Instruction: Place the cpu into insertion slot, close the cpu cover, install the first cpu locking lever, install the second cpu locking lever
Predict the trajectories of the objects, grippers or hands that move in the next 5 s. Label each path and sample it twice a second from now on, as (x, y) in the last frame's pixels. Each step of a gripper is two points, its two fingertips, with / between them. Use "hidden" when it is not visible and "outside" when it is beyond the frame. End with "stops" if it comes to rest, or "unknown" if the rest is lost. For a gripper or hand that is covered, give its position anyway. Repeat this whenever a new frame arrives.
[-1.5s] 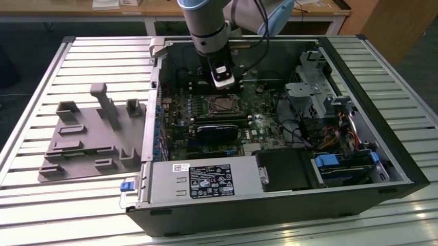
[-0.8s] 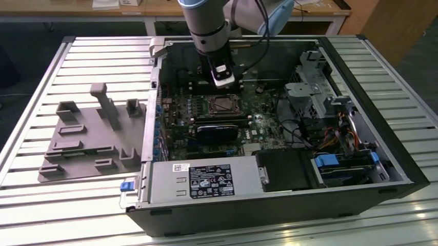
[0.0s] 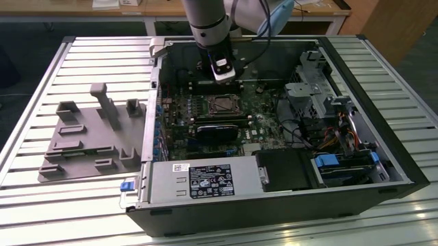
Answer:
gripper: (226, 92)/(225, 92) (226, 93)/(226, 93) (227, 94)/(227, 94) (227, 95)/(227, 95) (226, 95)/(226, 95) (224, 96)/(224, 96) (224, 97)/(224, 97) (224, 99)/(224, 99) (225, 101)/(225, 101) stops

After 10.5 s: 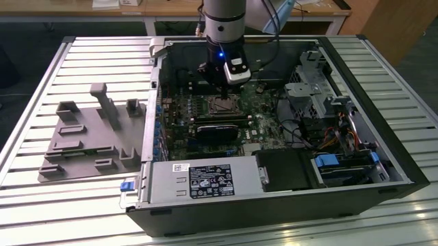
gripper: (225, 101)/(225, 101) (225, 102)/(225, 102) (225, 104)/(225, 104) (226, 104)/(226, 104) (226, 105)/(226, 105) (226, 107)/(226, 107) stops

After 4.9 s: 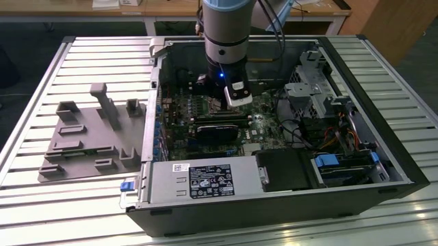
gripper: (225, 110)/(225, 110) (224, 111)/(224, 111) (222, 112)/(222, 112) (220, 112)/(220, 112) (218, 114)/(218, 114) (217, 116)/(217, 116) (216, 116)/(216, 116) (214, 117)/(214, 117) stops

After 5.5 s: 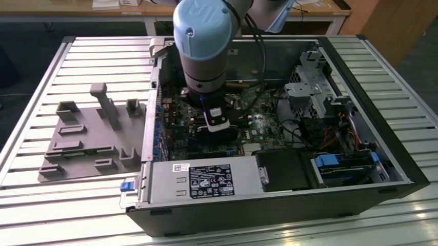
gripper: (209, 116)/(209, 116) (208, 116)/(207, 116) (207, 116)/(207, 116) (206, 116)/(206, 116) (207, 116)/(206, 115) (207, 113)/(206, 113) (207, 113)/(207, 113) (211, 113)/(211, 113) (217, 113)/(217, 113) (221, 112)/(221, 112) (222, 112)/(222, 112)

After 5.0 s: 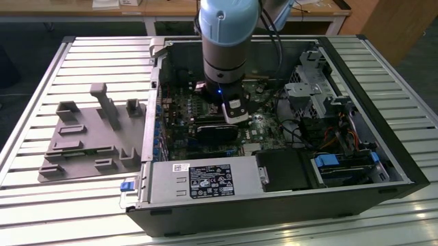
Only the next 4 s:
gripper: (222, 112)/(222, 112) (222, 111)/(222, 111) (222, 109)/(222, 109) (222, 107)/(222, 107) (223, 106)/(223, 106) stops

